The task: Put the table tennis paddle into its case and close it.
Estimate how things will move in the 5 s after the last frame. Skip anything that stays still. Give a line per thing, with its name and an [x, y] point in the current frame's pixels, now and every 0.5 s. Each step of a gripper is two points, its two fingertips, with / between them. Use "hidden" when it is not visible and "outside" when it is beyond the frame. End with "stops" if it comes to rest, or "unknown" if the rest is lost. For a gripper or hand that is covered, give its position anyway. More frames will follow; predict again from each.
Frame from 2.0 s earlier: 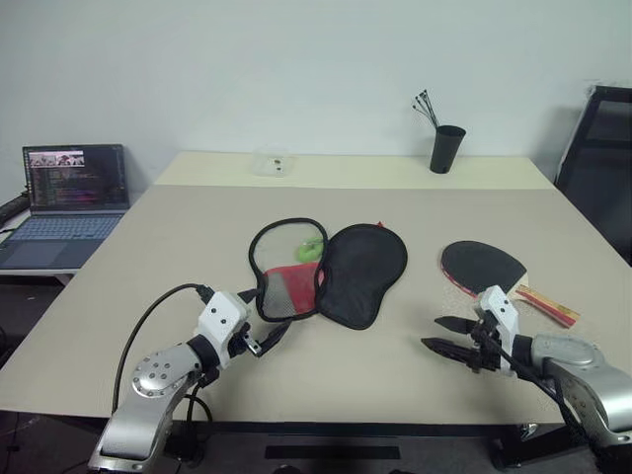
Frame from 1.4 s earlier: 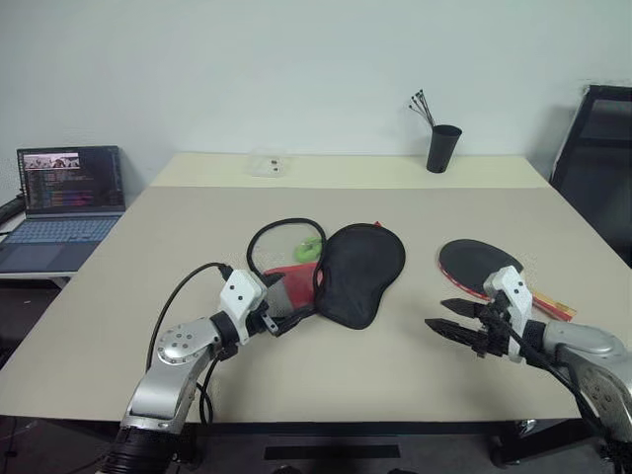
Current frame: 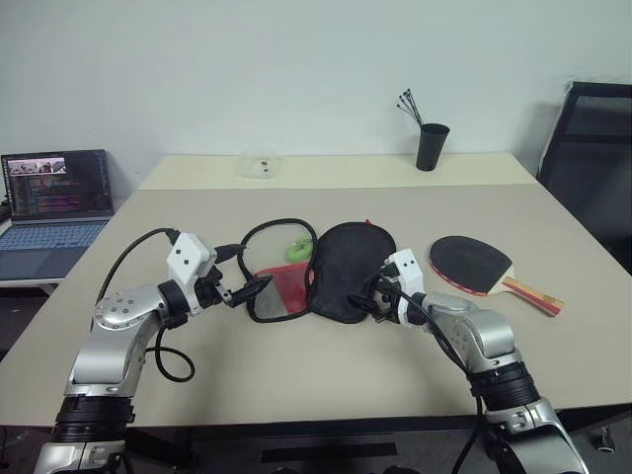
black and red paddle case: [317, 271] [322, 269] [339, 283] [342, 286] [340, 286] [338, 285] [338, 285] [333, 286] [327, 286] stops
table tennis paddle: [483, 272] [486, 273] [484, 272] [483, 272] [483, 272] [483, 272] [483, 272] [480, 270] [464, 271] [453, 266] [451, 267]
green zipper charm: [300, 250] [304, 250] [313, 251] [314, 251] [312, 251] [310, 251] [310, 251] [306, 251] stops
left gripper: [246, 246]/[273, 276] [248, 248]/[275, 279] [263, 252]/[287, 284] [272, 252]/[295, 286] [280, 250]/[302, 285] [288, 249]/[309, 283] [304, 247]/[324, 283] [304, 245]/[324, 281] [303, 243]/[324, 280] [297, 253]/[316, 289] [295, 255]/[315, 290]
right gripper: [362, 283]/[346, 297] [354, 286]/[345, 292] [375, 307]/[368, 312] [406, 301]/[395, 310] [443, 287]/[427, 300] [481, 273]/[458, 289] [517, 274]/[492, 290] [534, 288]/[510, 304] [502, 298]/[492, 304] [477, 292]/[465, 297] [476, 282]/[453, 289]

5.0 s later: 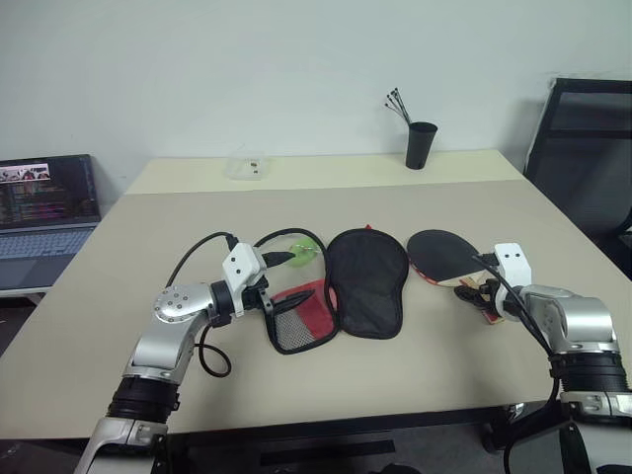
table tennis paddle: [451, 267] [452, 260] [371, 233] [365, 259] [360, 267] [363, 268] [364, 273] stops
left gripper: [295, 255]/[315, 290] [295, 259]/[315, 294] [301, 251]/[322, 287] [300, 254]/[321, 291] [261, 263]/[280, 299] [255, 261]/[275, 297] [255, 261]/[275, 297] [245, 270]/[265, 304] [235, 279]/[256, 310] [230, 293]/[241, 308] [255, 279]/[258, 282]
right gripper: [476, 282]/[453, 289] [465, 279]/[457, 284] [382, 256]/[374, 261] [375, 281]/[367, 285] [367, 288]/[359, 293] [371, 290]/[363, 295] [378, 290]/[363, 295] [380, 280]/[363, 293] [382, 270]/[363, 290] [390, 262]/[372, 290] [402, 257]/[384, 286]

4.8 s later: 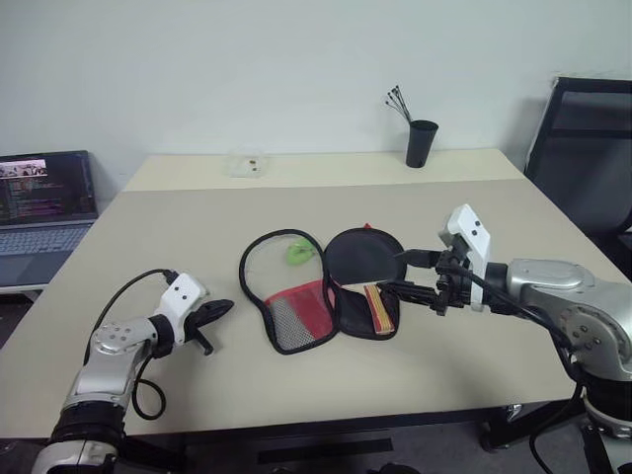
black and red paddle case: [324, 286] [344, 275] [369, 276] [364, 279] [362, 279] [359, 279] [350, 283] [336, 288] [330, 319] [331, 335] [332, 337]
table tennis paddle: [365, 275] [370, 275] [370, 275] [365, 275] [363, 275] [360, 275] [351, 277] [338, 282] [332, 311] [334, 326] [335, 328]
green zipper charm: [301, 251] [305, 251] hidden [301, 249] [299, 250] [296, 251] [291, 252] [285, 253] [287, 263] [289, 270] [289, 271]
left gripper: [232, 301]/[234, 304] [290, 245]/[293, 249] [355, 259]/[357, 263] [329, 251]/[331, 255] [310, 248]/[312, 251] [292, 245]/[294, 248] [278, 266]/[280, 269] [261, 303]/[263, 307] [260, 320]/[262, 325] [265, 317]/[267, 322] [265, 307]/[267, 311]
right gripper: [394, 256]/[375, 285] [415, 260]/[396, 287] [431, 259]/[413, 284] [428, 268]/[405, 286] [412, 273]/[390, 289] [397, 279]/[375, 292] [381, 286]/[364, 296] [360, 295]/[351, 302] [354, 329]/[347, 335] [358, 343]/[352, 349] [371, 327]/[353, 338]

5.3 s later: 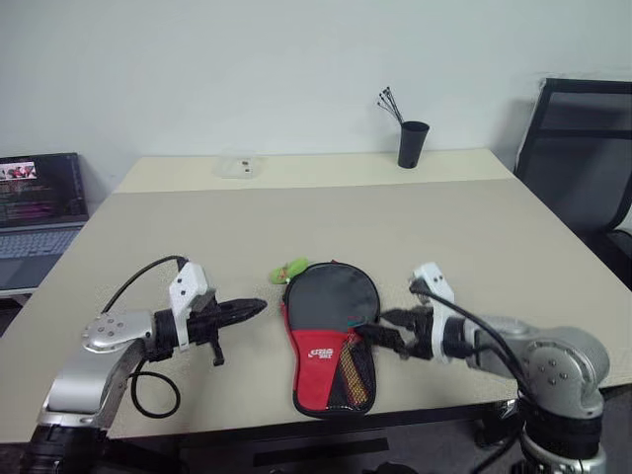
green zipper charm: [289, 271] [292, 271] [292, 271] [291, 271] [291, 271] [292, 270] [293, 265] [293, 255] [292, 246] [336, 249] [374, 257]
left gripper: [265, 300]/[267, 305] [254, 264]/[270, 283] [275, 252]/[298, 277] [291, 253]/[312, 278] [289, 255]/[309, 279] [293, 261]/[307, 278] [297, 260]/[304, 270] [297, 251]/[302, 259] [297, 243]/[299, 248] [339, 247]/[341, 252] [376, 256]/[377, 261]
right gripper: [379, 315]/[354, 329] [343, 301]/[317, 320] [335, 303]/[307, 326] [332, 307]/[304, 329] [331, 308]/[304, 330] [330, 308]/[302, 330] [329, 307]/[302, 329] [330, 305]/[304, 326] stops

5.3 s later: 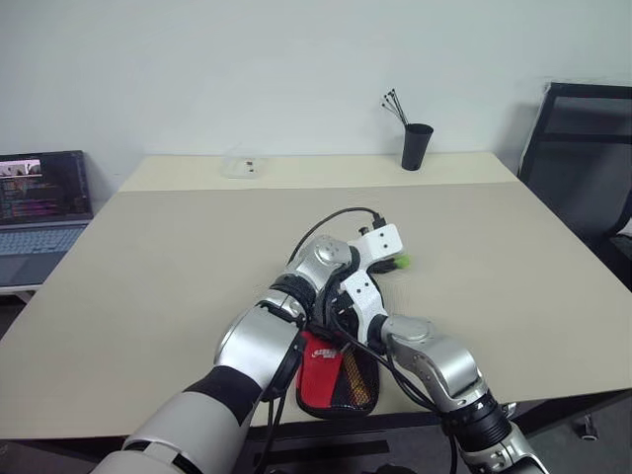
black and red paddle case: [334, 338] [334, 338] [334, 338] [336, 338] [336, 338] [336, 338] [336, 339] [340, 340] [344, 342] [347, 343] [352, 347]
table tennis paddle: [337, 329] [337, 329] [337, 329] [339, 329] [339, 329] [339, 329] [339, 330] [343, 332] [347, 334] [350, 336] [355, 339]
green zipper charm: [395, 262] [383, 276] [382, 276] [387, 276] [385, 276] [383, 277] [384, 279] [396, 301] [408, 322] [421, 364] [420, 432]
left gripper: [395, 261]/[397, 266] [374, 258]/[393, 279] [310, 213]/[339, 221] [308, 237]/[334, 243] [321, 259]/[345, 280] [333, 269]/[355, 296] [347, 273]/[367, 302] [355, 277]/[372, 307] [363, 281]/[377, 312] [369, 284]/[382, 315] [374, 287]/[387, 318]
right gripper: [331, 306]/[307, 326] [328, 306]/[303, 326] [328, 305]/[302, 324] [345, 294]/[317, 315] [403, 271]/[379, 291] [405, 272]/[385, 296] [395, 277]/[387, 293] [405, 302]/[397, 316] [415, 327]/[407, 338] [428, 373]/[420, 384] [431, 443]/[423, 456]

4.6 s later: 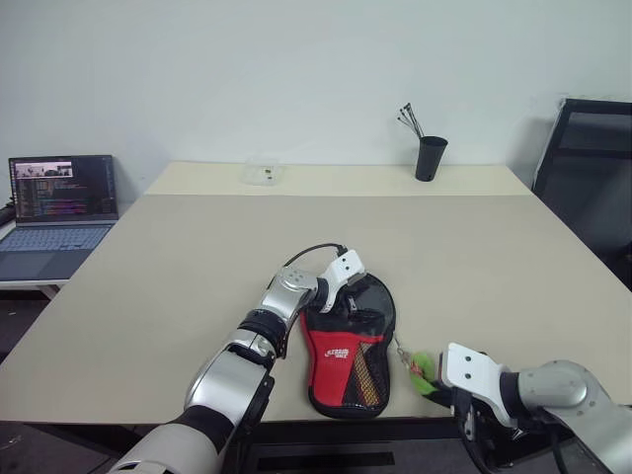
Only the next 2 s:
green zipper charm: [423, 372] [420, 441] [409, 460] [393, 454] [383, 447]
left gripper: [369, 284]/[383, 315] [374, 287]/[388, 318] [375, 287]/[389, 318] [364, 282]/[380, 312] [339, 275]/[357, 301]
right gripper: [431, 382]/[423, 394] [432, 452]/[424, 466] [427, 458]/[419, 470] [418, 336]/[409, 354] [417, 279]/[406, 298]

